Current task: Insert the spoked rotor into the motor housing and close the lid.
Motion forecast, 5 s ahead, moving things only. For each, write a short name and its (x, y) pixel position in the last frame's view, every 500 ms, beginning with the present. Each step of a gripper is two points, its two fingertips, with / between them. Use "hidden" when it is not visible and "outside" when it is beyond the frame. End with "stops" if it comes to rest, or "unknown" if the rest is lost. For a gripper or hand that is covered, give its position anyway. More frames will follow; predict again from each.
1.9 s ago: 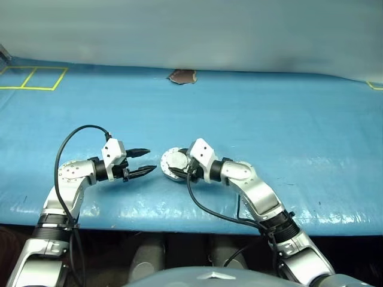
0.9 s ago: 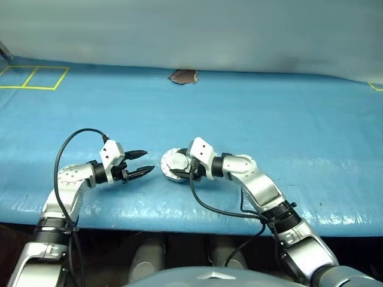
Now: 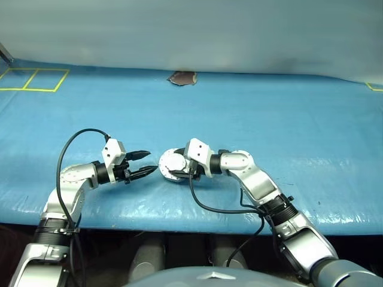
left gripper: (151, 153)/(158, 166) (155, 152)/(161, 164) (163, 152)/(166, 156) (167, 156)/(170, 158) (166, 157)/(169, 158) (165, 157)/(168, 158) (165, 157)/(169, 157) stops
right gripper: (169, 172)/(174, 152) (169, 167)/(175, 150) (169, 167)/(176, 150) (169, 166)/(177, 149) (170, 166)/(178, 149) (170, 165)/(178, 148) (171, 165)/(180, 148) (174, 165)/(185, 148) (185, 157)/(200, 147) (187, 157)/(196, 155) (189, 162)/(194, 163)

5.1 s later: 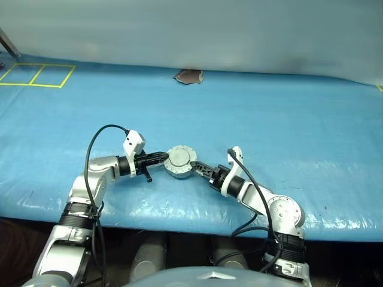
round silver motor housing: (180, 161) (180, 161) (180, 160) (199, 145) (204, 120) (187, 127) (179, 132) (182, 132) (160, 124) (127, 125) (122, 127)
left gripper: (166, 155)/(169, 155) (166, 155)/(169, 154) (166, 154)/(169, 153) (165, 142)/(168, 140) (165, 132)/(169, 127) (174, 134)/(176, 120) (183, 133)/(186, 124) (183, 131)/(186, 123) (160, 122)/(162, 115) (128, 121)/(129, 115) (121, 122)/(120, 110)
right gripper: (190, 163)/(193, 164) (190, 162)/(193, 164) (190, 160)/(193, 163) (209, 148)/(211, 151) (215, 126)/(216, 131) (198, 133)/(200, 138) (191, 137)/(193, 142) (192, 136)/(194, 141) (199, 126)/(202, 135) (203, 128)/(205, 137) (197, 138)/(201, 144)

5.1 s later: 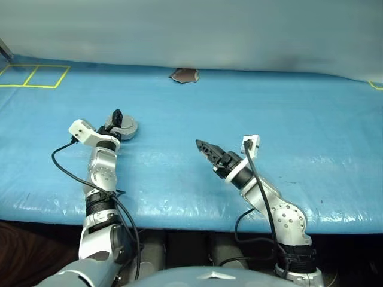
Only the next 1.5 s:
left gripper: (120, 122)/(118, 109) (134, 128)/(138, 125) (157, 133)/(168, 144) (172, 140)/(186, 159)
right gripper: (196, 140)/(200, 146) (201, 147)/(211, 146) (215, 148)/(229, 140) (223, 149)/(240, 137)

